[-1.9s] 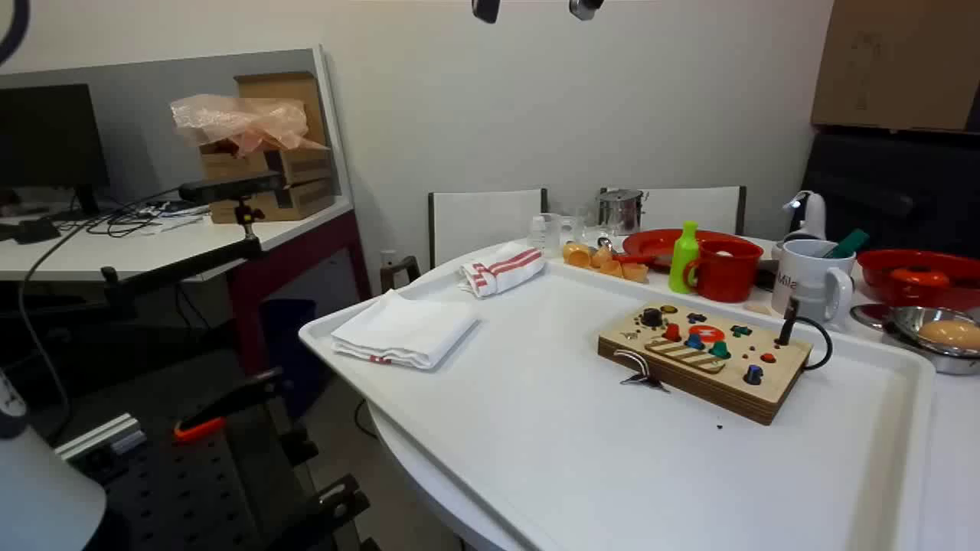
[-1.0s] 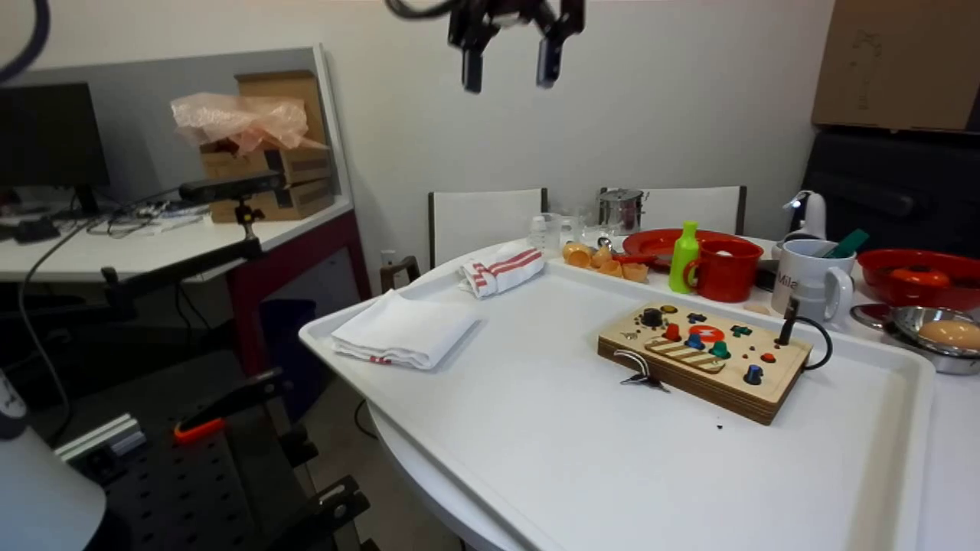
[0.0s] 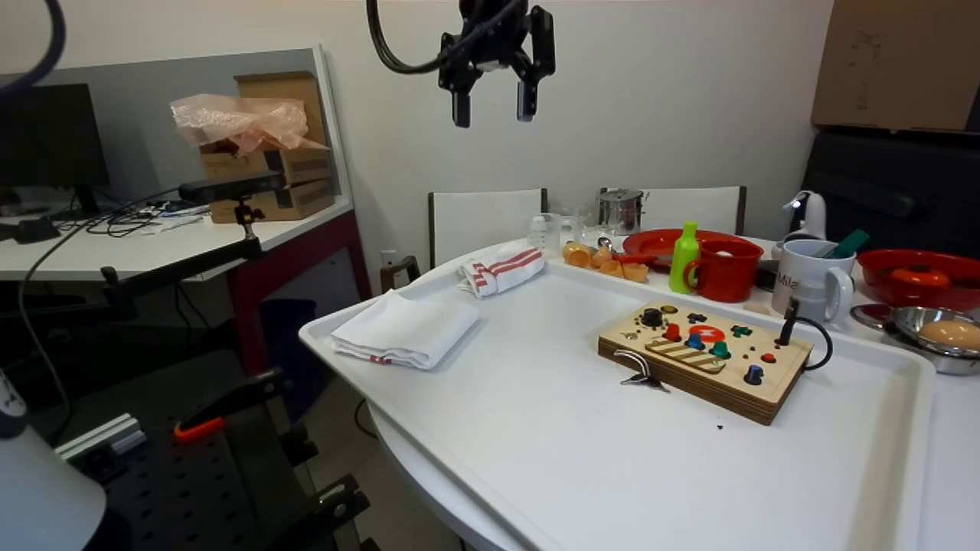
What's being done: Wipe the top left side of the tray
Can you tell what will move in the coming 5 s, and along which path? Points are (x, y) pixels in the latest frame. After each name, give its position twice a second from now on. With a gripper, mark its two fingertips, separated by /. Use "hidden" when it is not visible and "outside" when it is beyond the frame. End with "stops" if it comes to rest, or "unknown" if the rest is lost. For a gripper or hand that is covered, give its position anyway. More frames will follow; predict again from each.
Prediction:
gripper: (526, 122)/(468, 129) (520, 156)/(466, 160) (501, 188)/(452, 194) (503, 220)/(456, 222) (520, 237)/(475, 238) (525, 241)/(480, 242) (515, 256)/(472, 255) (514, 252)/(473, 251) (507, 265)/(485, 264) (500, 267)/(495, 267) (500, 270)/(495, 269)

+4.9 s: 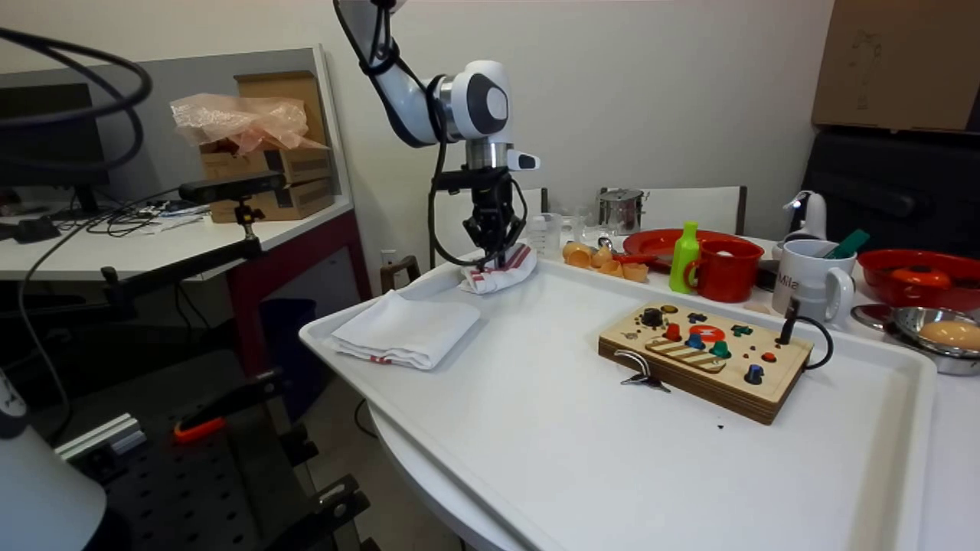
rolled white towel with red stripes: (499, 268) (507, 271) (529, 278) (553, 286) (582, 299) (561, 292) (526, 280) (499, 272) (508, 276) (542, 285) (574, 296)
gripper: (500, 269)/(495, 269) (508, 271)/(503, 271) (532, 277)/(527, 276) (553, 285)/(547, 285) (581, 300)/(575, 299) (570, 294)/(564, 294) (523, 278)/(517, 278) (495, 271)/(490, 271) (508, 275)/(503, 275) (540, 285)/(535, 285) (578, 298)/(572, 298)

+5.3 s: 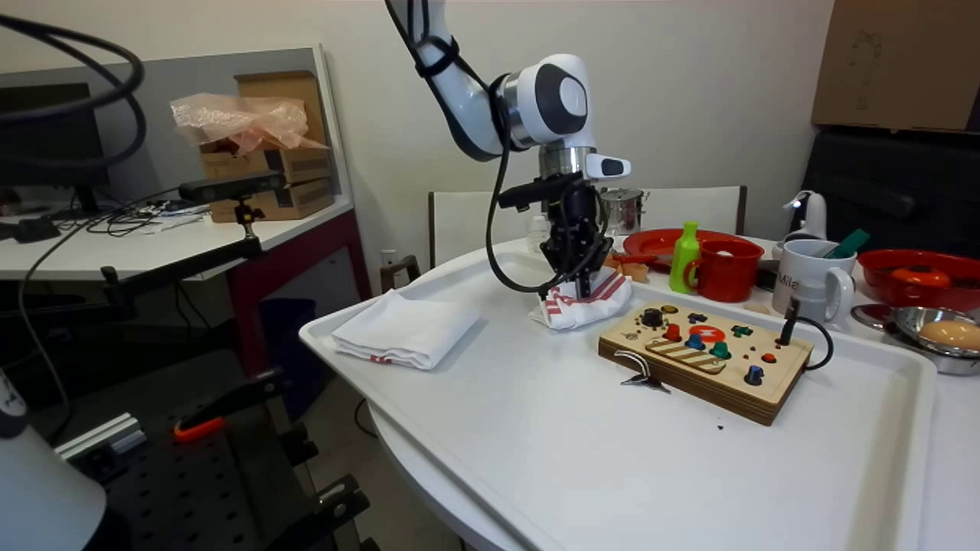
rolled white towel with red stripes: (585, 300) (579, 303) (553, 310) (524, 302) (498, 289) (484, 279) (488, 274) (512, 276) (553, 289) (580, 298) (562, 291)
gripper: (583, 300)/(577, 300) (579, 302)/(573, 302) (554, 311)/(548, 310) (528, 304)/(522, 303) (498, 285)/(492, 286) (484, 277)/(478, 277) (489, 271)/(483, 272) (509, 273)/(503, 273) (557, 287)/(551, 288) (585, 298)/(579, 299) (568, 291)/(562, 292)

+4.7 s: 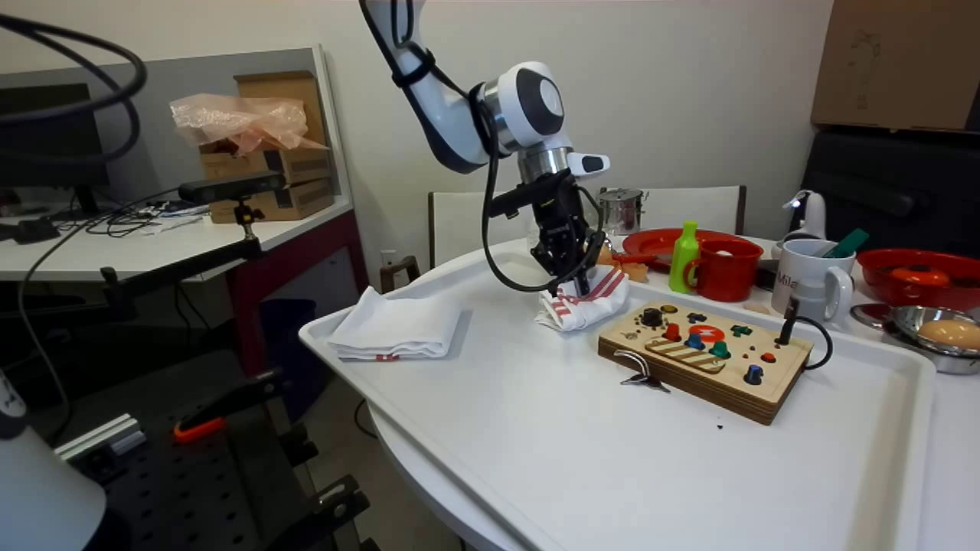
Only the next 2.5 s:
rolled white towel with red stripes: (585, 300) (541, 283) (509, 275) (500, 275) stops
gripper: (584, 298)/(577, 298) (544, 280)/(538, 281) (507, 268)/(502, 269) (502, 274)/(496, 275) (505, 273)/(490, 273) (516, 253)/(481, 254)

